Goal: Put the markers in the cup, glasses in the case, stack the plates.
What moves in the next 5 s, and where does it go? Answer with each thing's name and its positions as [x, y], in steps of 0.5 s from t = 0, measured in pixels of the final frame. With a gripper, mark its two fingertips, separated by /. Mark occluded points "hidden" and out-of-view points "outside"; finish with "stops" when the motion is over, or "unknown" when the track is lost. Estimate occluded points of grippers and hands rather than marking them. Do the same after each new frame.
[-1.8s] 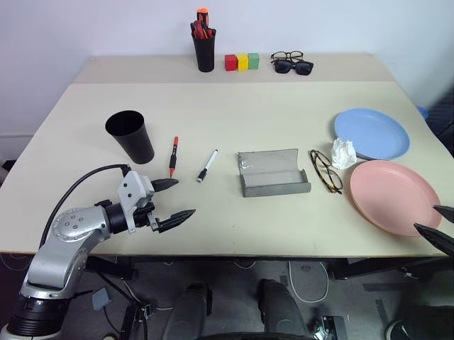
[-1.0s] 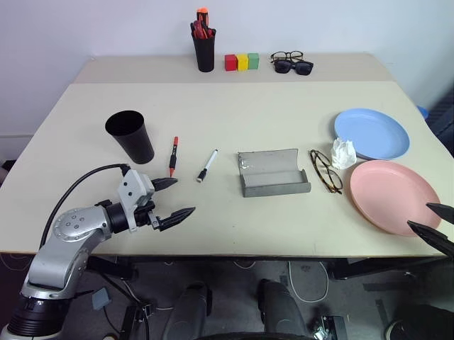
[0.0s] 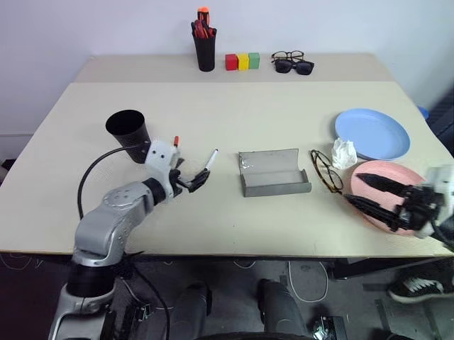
white marker with black cap: [207, 166] [208, 166] [208, 167] [212, 165] [155, 121] [109, 92] [120, 106] [131, 138] stops
left gripper: [184, 159]/[210, 171] [190, 163]/[211, 171] [196, 166]/[212, 171] [206, 166]/[214, 169] [151, 125]/[158, 126] [108, 97]/[113, 96] [116, 110]/[127, 109] [162, 112]/[194, 111] [160, 152]/[184, 153] [167, 154]/[183, 155] [174, 157]/[182, 158]
right gripper: [343, 195]/[356, 174] [337, 195]/[348, 174] [330, 195]/[340, 173] [325, 193]/[333, 171] [319, 182]/[328, 160] [313, 169]/[322, 147] [307, 160]/[316, 138] [303, 148]/[313, 127] [298, 154]/[307, 134] [302, 155]/[313, 135] [306, 156]/[318, 137]

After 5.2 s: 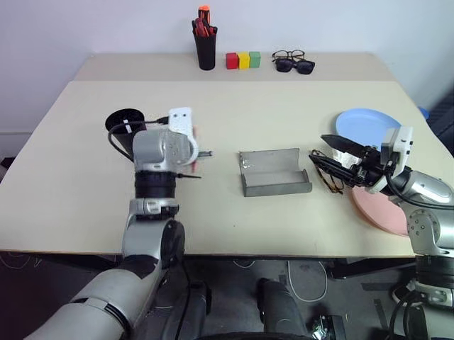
white marker with black cap: [131, 138] hidden hidden hidden [140, 139] stops
red and black marker: [194, 149] [143, 30] [115, 62] [128, 102] [138, 134] stops
gray glasses case: [273, 174] [273, 174] [273, 174] [273, 174] [273, 174] [273, 174] [273, 174] [275, 181] [262, 187] [254, 187] [252, 184]
left gripper: [189, 152]/[196, 153] [140, 48]/[148, 48] [113, 72]/[121, 72] [150, 93]/[171, 98] [211, 120]/[238, 138] [238, 156]/[251, 173] [260, 185]/[262, 204] [258, 196]/[260, 203] [246, 202]/[248, 208] [239, 201]/[241, 212] [239, 194]/[242, 214]
right gripper: [309, 155]/[321, 136] [302, 156]/[310, 135] [289, 162]/[294, 139] [301, 167]/[308, 146] [319, 183]/[329, 164] [333, 193]/[348, 176] [346, 201]/[365, 186] [346, 197]/[365, 181] [344, 196]/[363, 180] [331, 189]/[349, 175] [316, 180]/[333, 168]

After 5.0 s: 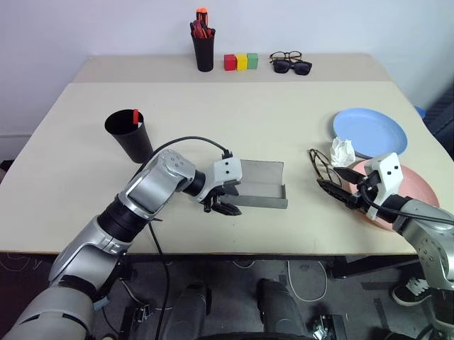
tortoiseshell glasses: [326, 171] [326, 169] [327, 166] [328, 165] [328, 165] [328, 165] [328, 165] [328, 165] [325, 166] [319, 165] [313, 165]
left gripper: [239, 194]/[242, 214] [239, 180]/[244, 199] [239, 168]/[246, 186] [240, 169]/[248, 187] [243, 169]/[250, 188] [242, 169]/[250, 187] [238, 170]/[246, 188] [235, 173]/[244, 191] [234, 175]/[242, 192] [231, 177]/[240, 194] [229, 179]/[237, 196]
right gripper: [316, 180]/[333, 168] [323, 173]/[339, 159] [328, 164]/[343, 149] [319, 157]/[334, 146] [319, 144]/[316, 135] [310, 155]/[324, 148] [308, 160]/[326, 152] [313, 164]/[330, 155] [317, 169]/[333, 159] [318, 172]/[327, 158] [319, 174]/[321, 157]

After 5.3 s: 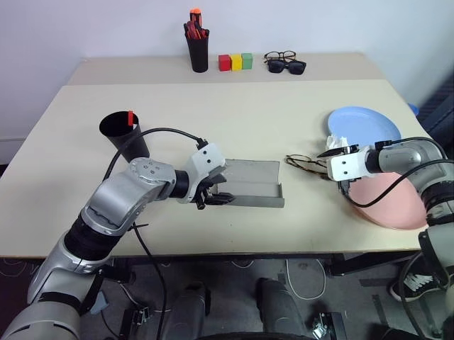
tortoiseshell glasses: [310, 165] [314, 165] [316, 166] [318, 167] [318, 167] [318, 167] [317, 166] [316, 161] [310, 157] [293, 151] [275, 156]
pink plate: [391, 193] [398, 196] [402, 198] [406, 200] [406, 200] [406, 200] [404, 197] stops
left gripper: [227, 181]/[236, 198] [229, 178]/[237, 195] [230, 175]/[239, 191] [230, 172]/[239, 188] [227, 168]/[236, 187] [225, 167]/[232, 190] [226, 167]/[232, 189] [226, 166]/[233, 188] [225, 167]/[233, 188] [221, 169]/[230, 191] [218, 174]/[226, 196]
right gripper: [320, 176]/[317, 157] [326, 169]/[323, 152] [327, 161]/[324, 148] [328, 159]/[324, 149] [327, 171]/[323, 162] [323, 167]/[319, 159] [317, 165]/[313, 157] [316, 162]/[313, 156] [310, 159]/[308, 155] [294, 157]/[293, 154] [277, 163]/[277, 160]

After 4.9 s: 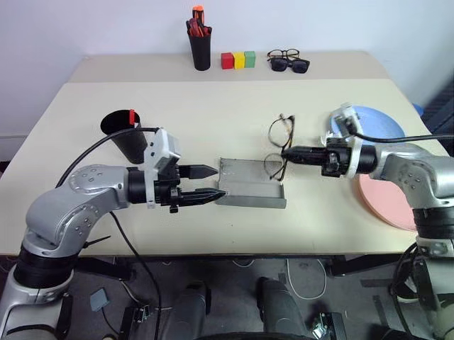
gray glasses case: [252, 184] [251, 181] [248, 176] [245, 176] [243, 176] [251, 177] [254, 178] [255, 179] [257, 186] [258, 191] [255, 191]
tortoiseshell glasses: [280, 147] [258, 178] [253, 167] [247, 162] [243, 176] [249, 175] [251, 176] [252, 178] [253, 181] hidden hidden
pink plate: [403, 194] [403, 194] [402, 194] [400, 194] [399, 191] [407, 197] [410, 198] [411, 198] [413, 199] [413, 200] [408, 196]
blue plate: [370, 132] [370, 132] [369, 132] [365, 130] [362, 128] [373, 133] [376, 134] [376, 134] [377, 135] [378, 136] [372, 134]
crumpled white tissue: [336, 146] [336, 146] [335, 146] [332, 146] [330, 145] [340, 147] [342, 147] [342, 147] [344, 148] [345, 149] [340, 147]
left gripper: [219, 171]/[227, 193] [215, 182]/[221, 205] [210, 183]/[218, 206] [210, 181]/[219, 204] [209, 182]/[219, 204] [216, 150]/[225, 162] [227, 148]/[234, 155] [239, 156]/[244, 159] [252, 166]/[253, 168] [271, 170]/[268, 179] [282, 165]/[277, 195]
right gripper: [282, 156]/[282, 152] [264, 184]/[262, 180] [259, 173]/[258, 169] [255, 167]/[253, 160] [259, 180]/[253, 162] [292, 184]/[294, 157] [313, 200]/[327, 173] [330, 219]/[354, 194] [341, 218]/[373, 196] [357, 204]/[392, 189] [358, 203]/[390, 194]

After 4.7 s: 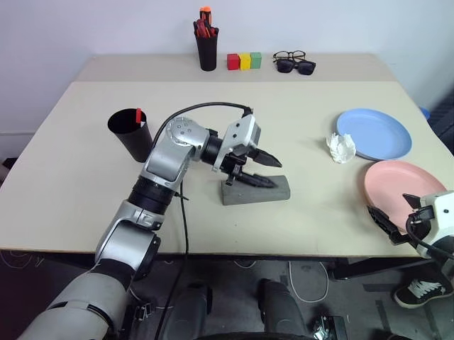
pink plate: [409, 198] [407, 195] [405, 188] [387, 159] [368, 131] [362, 121] [362, 121] [362, 121] [362, 121] [360, 120] [358, 120]
blue plate: [374, 135] [371, 133] [367, 127] [364, 126] [362, 124] [360, 124] stops
crumpled white tissue: [341, 148] [338, 147] [339, 147] [336, 145] [334, 143] [333, 142] [333, 142] [330, 144] [331, 123] [336, 118] [339, 118]
left gripper: [282, 166]/[277, 186] [282, 164]/[277, 200] [272, 159]/[270, 195] [262, 157]/[266, 191] [252, 154]/[261, 187] [248, 152]/[259, 183] [246, 146]/[257, 178] [243, 145]/[255, 176] [242, 144]/[256, 175] [237, 134]/[255, 163] [222, 122]/[245, 147]
right gripper: [367, 205]/[402, 194] [352, 202]/[382, 193] [365, 193]/[373, 190] [354, 164]/[368, 159] [343, 135]/[362, 129] [316, 144]/[335, 133] [311, 148]/[332, 137] [320, 148]/[329, 144] [325, 127]/[329, 123] [345, 105]/[365, 96] [359, 96]/[391, 81]

